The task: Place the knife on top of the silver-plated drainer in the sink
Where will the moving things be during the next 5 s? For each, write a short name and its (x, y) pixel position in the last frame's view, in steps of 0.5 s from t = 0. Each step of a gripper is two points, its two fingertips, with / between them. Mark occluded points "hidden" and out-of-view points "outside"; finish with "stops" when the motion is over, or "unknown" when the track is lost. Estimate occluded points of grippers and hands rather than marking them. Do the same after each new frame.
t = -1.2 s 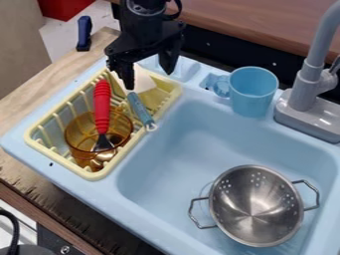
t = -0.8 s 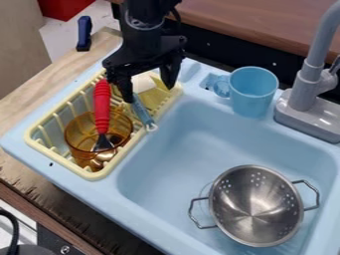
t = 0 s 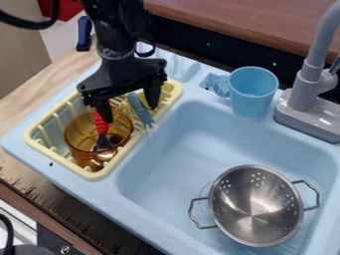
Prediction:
toy cleaver knife with blue handle: (135, 89) (134, 90) (131, 91) (128, 81) (158, 92) (184, 116) (207, 149) (246, 178) (263, 190) (266, 194) (267, 197)
black robot gripper: (109, 122)/(153, 109) (115, 123)/(148, 113) (126, 123)/(144, 118) (117, 113)/(136, 111) (130, 114)/(142, 124) (143, 130)/(152, 146) (157, 156)/(166, 174) (199, 182)/(204, 199) (218, 192)/(222, 210) (215, 185)/(230, 216) (208, 175)/(236, 219)

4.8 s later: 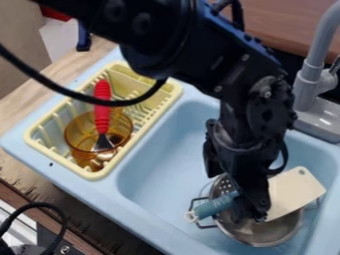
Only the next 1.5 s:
black robot gripper: (211, 178)/(237, 221) (201, 167)/(235, 206) (181, 140)/(229, 155) (164, 120)/(215, 129)

